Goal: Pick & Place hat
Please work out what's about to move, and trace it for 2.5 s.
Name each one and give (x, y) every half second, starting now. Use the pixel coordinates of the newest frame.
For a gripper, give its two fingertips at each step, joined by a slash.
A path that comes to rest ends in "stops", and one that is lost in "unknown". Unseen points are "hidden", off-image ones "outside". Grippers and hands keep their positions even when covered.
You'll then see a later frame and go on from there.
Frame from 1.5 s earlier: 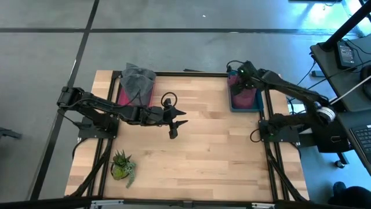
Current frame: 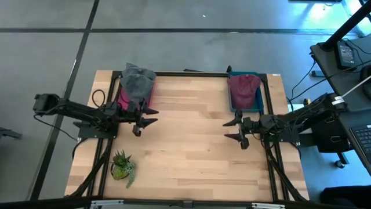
robot's left gripper: (159, 113)/(158, 119) (153, 110)/(152, 116) (149, 106)/(150, 111) (146, 105)/(147, 111) stops
robot's right gripper: (224, 135)/(223, 126) (224, 134)/(223, 125) (227, 133)/(225, 124) (229, 130)/(228, 121) (233, 127)/(232, 118) (234, 127)/(232, 118)

